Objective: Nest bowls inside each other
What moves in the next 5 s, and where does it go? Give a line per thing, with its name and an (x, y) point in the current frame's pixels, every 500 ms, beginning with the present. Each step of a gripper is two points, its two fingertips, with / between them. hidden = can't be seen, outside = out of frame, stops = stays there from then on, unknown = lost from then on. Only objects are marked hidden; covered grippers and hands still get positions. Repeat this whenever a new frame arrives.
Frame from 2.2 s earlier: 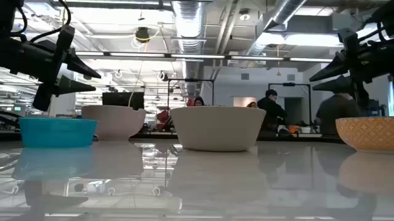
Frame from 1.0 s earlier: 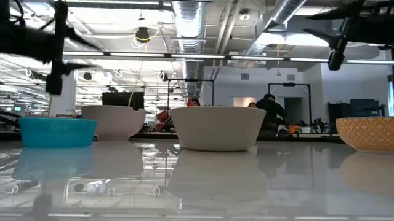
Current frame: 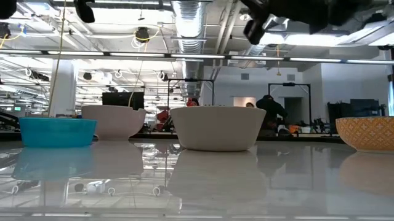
large pink bowl with notched rim: (114, 122) (114, 122) (114, 122) (114, 122) (114, 122) (114, 122) (114, 122) (114, 122) (133, 122) (165, 123) (170, 123)
shallow pale pink bowl: hidden hidden hidden hidden hidden (212, 95) (219, 56) (233, 40) (246, 29) (254, 33) (243, 48)
robot's left gripper: outside outside outside outside (128, 2)/outside (124, 45)/(129, 38) (125, 77)/(125, 77) (124, 115)/(124, 115) (157, 126)/(157, 126) (205, 94)/(205, 94) (178, 48)/(178, 48)
robot's right gripper: outside (241, 14)/(233, 31) (215, 88)/(217, 94) (209, 124)/(212, 127) (207, 135)/(208, 135) (195, 80)/(196, 81) (206, 31)/(206, 33) (219, 11)/(219, 13) (236, 9)/(236, 11) (241, 12)/(241, 14) (229, 22)/(229, 24)

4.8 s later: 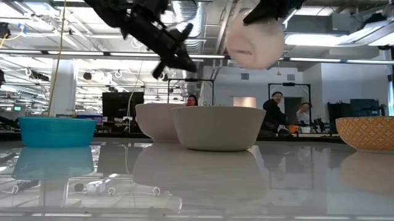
shallow pale pink bowl: (255, 40) (224, 60) (192, 81) (173, 101) (170, 105) (168, 113) stops
off-white bowl: (218, 128) (218, 128) (218, 128) (218, 128) (218, 128) (218, 128) (218, 128) (218, 128) (213, 118) (187, 67) (177, 65)
robot's left gripper: (196, 69)/(196, 69) (154, 23)/(154, 23) (116, 20)/(116, 20) (111, 20)/(111, 20) (111, 20)/(111, 20) (111, 28)/(111, 28) (112, 27)/(112, 27) (112, 23)/(112, 23) stops
robot's right gripper: (242, 21)/(242, 24) (189, 28)/(189, 31) (160, 75)/(160, 75) (162, 109)/(163, 109) (152, 82)/(158, 91) (167, 61)/(169, 78) (191, 65)/(194, 81) (189, 82)/(196, 95) (190, 133)/(198, 139) (171, 36)/(173, 38) (164, 56)/(165, 58)

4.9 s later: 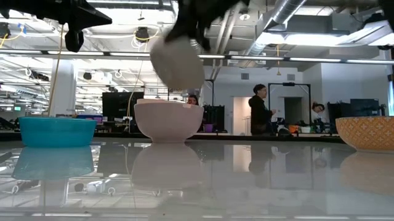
off-white bowl: (177, 60) (176, 87) (171, 99) (169, 110) stops
orange patterned bowl: (375, 134) (375, 134) (375, 134) (375, 134) (375, 134) (375, 134) (375, 134) (375, 134) (325, 118) (245, 69) (196, 61)
robot's left gripper: (112, 21)/(112, 21) (112, 24)/(112, 24) (112, 24)/(112, 24) (111, 32)/(111, 32) (109, 37)/(109, 37) (106, 38)/(106, 38) (106, 37)/(106, 37) (108, 40)/(108, 40) stops
robot's right gripper: (163, 40)/(164, 42) (164, 84)/(165, 84) (158, 97)/(161, 98) (174, 52)/(181, 62) (227, 26)/(232, 35) (283, 29)/(291, 42) (328, 84)/(337, 94) (365, 115)/(373, 120) (346, 133)/(348, 134) (234, 46)/(235, 50) (186, 43)/(187, 46)

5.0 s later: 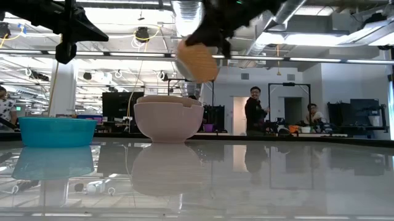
orange patterned bowl: (196, 61) (173, 87) hidden hidden hidden hidden hidden hidden hidden hidden hidden
teal plastic bowl: (58, 132) (58, 132) (58, 132) (58, 132) (58, 132) (58, 132) (63, 131) (76, 128) (91, 123) (118, 110) (144, 98)
robot's left gripper: (109, 40)/(109, 40) (109, 39)/(109, 39) (109, 39)/(109, 39) (109, 40)/(109, 39) (105, 30)/(105, 30) (69, 29)/(69, 28) (70, 100)/(67, 88) (73, 139)/(73, 134) (100, 105)/(100, 105) (163, 44)/(163, 44) (175, 82)/(175, 82)
robot's right gripper: (186, 43)/(187, 46) (163, 84)/(164, 84) (165, 106)/(166, 106) (160, 110)/(161, 111) (154, 92)/(161, 99) (180, 25)/(185, 35) (209, 15)/(214, 23) outside/(236, 4) (233, 4)/(239, 22) (262, 47)/(264, 67) (270, 42)/(270, 63)

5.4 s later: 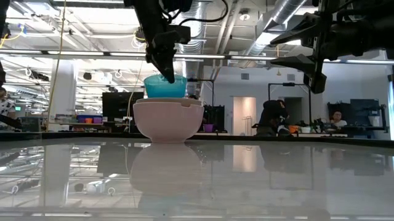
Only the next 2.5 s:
teal plastic bowl: (166, 88) (168, 95) (171, 102) (173, 108) stops
robot's left gripper: (174, 83)/(174, 83) (180, 106)/(180, 106) (179, 98)/(182, 95) (173, 47)/(177, 39) (120, 44)/(121, 32) (110, 62)/(109, 48)
robot's right gripper: (271, 41)/(271, 62) (273, 40)/(273, 62) (280, 37)/(278, 61) (284, 13)/(280, 35) (295, 35)/(292, 52) (286, 47)/(284, 61)

